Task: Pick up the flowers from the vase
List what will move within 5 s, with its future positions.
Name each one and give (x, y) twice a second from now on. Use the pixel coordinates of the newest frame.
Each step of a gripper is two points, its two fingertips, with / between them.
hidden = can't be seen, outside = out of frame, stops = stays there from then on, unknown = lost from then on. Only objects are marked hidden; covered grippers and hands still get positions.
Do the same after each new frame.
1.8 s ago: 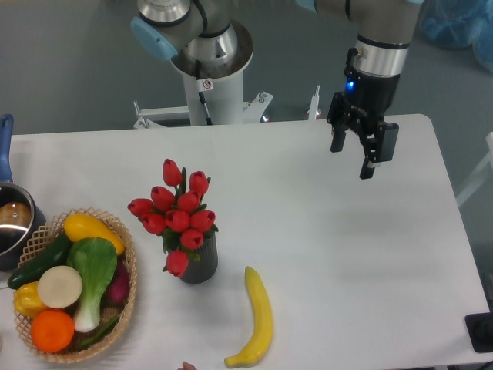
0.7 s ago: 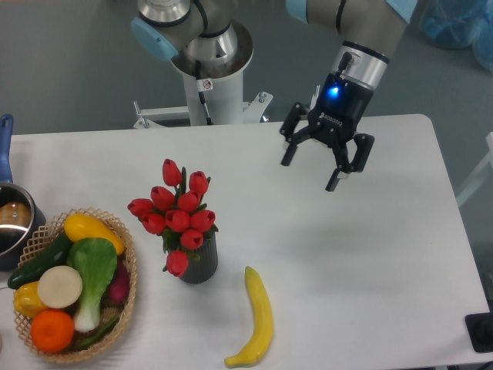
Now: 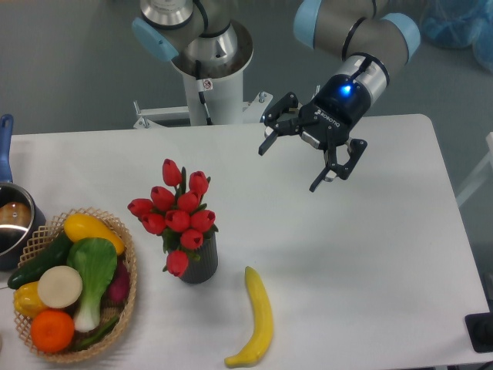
gripper: (311, 186)/(264, 152) (294, 218)/(249, 183) (296, 228)/(253, 195) (286, 227)/(248, 195) (253, 224)/(221, 193) (228, 224)/(197, 190) (209, 228)/(181, 192) (209, 238)/(181, 202) (203, 253)/(177, 215) (196, 255)/(171, 216) (188, 254)/(165, 216)

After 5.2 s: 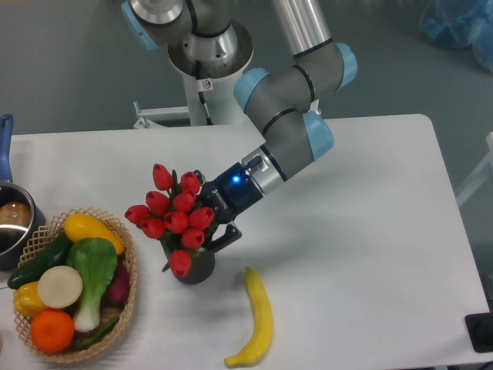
red tulip bouquet: (176, 220) (174, 220) (171, 219) (170, 213) (166, 201) (165, 187) (164, 170) (174, 152) (199, 137) (230, 129) (265, 158)
gripper: (182, 252)/(164, 221) (180, 248)/(165, 223) (177, 245)/(164, 225) (175, 241)/(164, 224) (167, 229)/(156, 212) (162, 218)/(150, 200) (160, 205)/(147, 186) (169, 192)/(154, 171) (191, 179)/(174, 158) (219, 173)/(200, 153) (259, 199)/(240, 182)

